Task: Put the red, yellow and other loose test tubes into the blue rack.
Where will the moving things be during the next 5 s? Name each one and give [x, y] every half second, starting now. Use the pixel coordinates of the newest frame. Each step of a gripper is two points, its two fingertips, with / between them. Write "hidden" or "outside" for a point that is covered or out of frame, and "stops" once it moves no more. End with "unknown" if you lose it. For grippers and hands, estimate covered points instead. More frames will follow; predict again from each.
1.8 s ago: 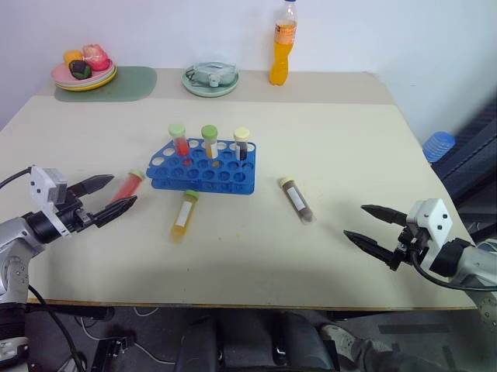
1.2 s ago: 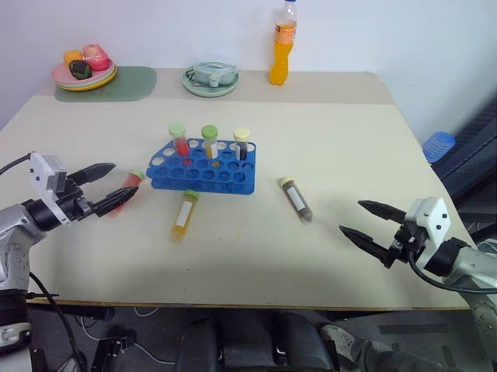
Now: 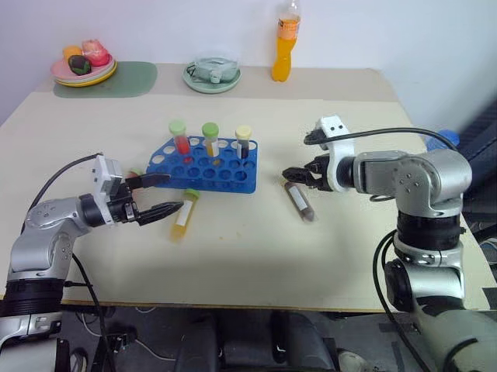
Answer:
dark liquid test tube with cream cap: [297, 200] [295, 198] [295, 195] [252, 171] [226, 156] [224, 155] [222, 157] [230, 162] [232, 167] [231, 172] [233, 176]
yellow liquid test tube with green cap: [184, 215] [182, 215] [179, 216] [178, 217] [177, 217] [175, 218] [174, 218] [178, 217] [177, 218] [176, 220] [179, 223]
red liquid test tube with light green cap: [125, 191] [122, 192] [119, 193] [118, 193] [117, 194] [114, 195] [113, 195] [118, 194] [117, 195] [117, 198] hidden
left gripper: [171, 177]/[184, 203] [171, 181]/[184, 207] [170, 184]/[184, 210] [158, 175]/[176, 200] [146, 172]/[168, 195] [138, 175]/[162, 197] [135, 174]/[160, 196] [136, 172]/[160, 194] [136, 174]/[160, 195] [136, 181]/[162, 198] [162, 199]/[178, 206]
right gripper: [303, 167]/[282, 173] [295, 188]/[280, 194] [292, 182]/[283, 190] [252, 155]/[238, 165] [228, 139]/[211, 149] [225, 138]/[209, 146] [224, 140]/[208, 149] [236, 149]/[219, 155] [245, 152]/[224, 165] [261, 165]/[242, 191] [286, 196]/[277, 232]

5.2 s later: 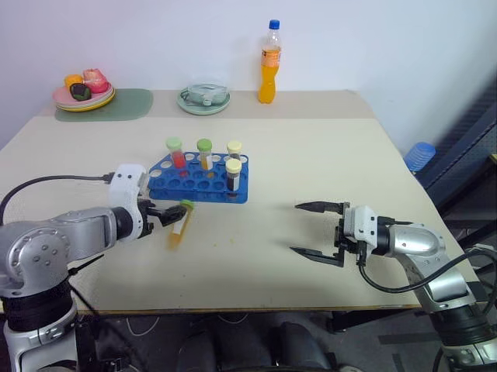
dark liquid test tube with cream cap: [233, 177] [235, 179] [235, 179] [235, 179] [235, 178] [237, 175] [241, 175] stops
yellow liquid test tube with green cap: [180, 224] [182, 224] [182, 224] [179, 223] [184, 188] [193, 161] [200, 161] [207, 160] [211, 165] [211, 172] [210, 170]
left gripper: [179, 207]/[187, 209] [185, 206]/[193, 208] [182, 211]/[191, 214] [176, 212]/[187, 214] [180, 175]/[195, 177] [188, 146]/[203, 151] [195, 147]/[209, 152] [202, 146]/[216, 152] [205, 154]/[219, 161] [202, 164]/[231, 176] [169, 125]/[205, 139]
right gripper: [294, 206]/[290, 247] [291, 202]/[284, 244] [290, 204]/[284, 246] [290, 203]/[283, 245] [290, 198]/[282, 240] [290, 195]/[281, 237] [291, 195]/[282, 235] [292, 194]/[282, 235] [292, 194]/[281, 234] [292, 193]/[280, 232] [291, 189]/[280, 229]

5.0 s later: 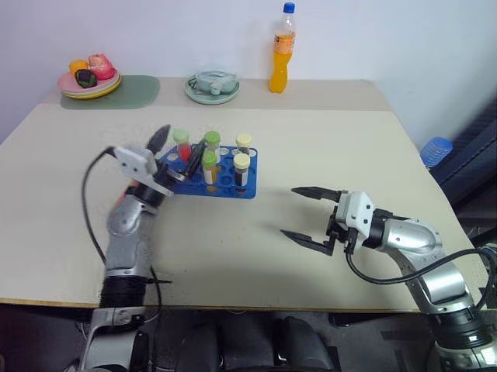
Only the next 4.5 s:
red liquid test tube with light green cap: [129, 195] [130, 194] [124, 194] [124, 191] [106, 167] [145, 136] [178, 151] [186, 151] [180, 162] [179, 164]
left gripper: [169, 125]/[205, 139] [107, 164]/[116, 163] [135, 179]/[147, 184] [126, 182]/[138, 186] [100, 157]/[119, 159] [135, 123]/[157, 126] [171, 139]/[186, 143] [178, 140]/[195, 144] [169, 149]/[205, 159] [163, 156]/[194, 179]
right gripper: [291, 189]/[280, 229] [283, 189]/[273, 229] [283, 192]/[273, 232] [285, 197]/[275, 235] [284, 196]/[274, 234] [289, 196]/[278, 233] [297, 195]/[285, 232] [297, 194]/[284, 231] [297, 192]/[284, 230] [318, 188]/[298, 219]

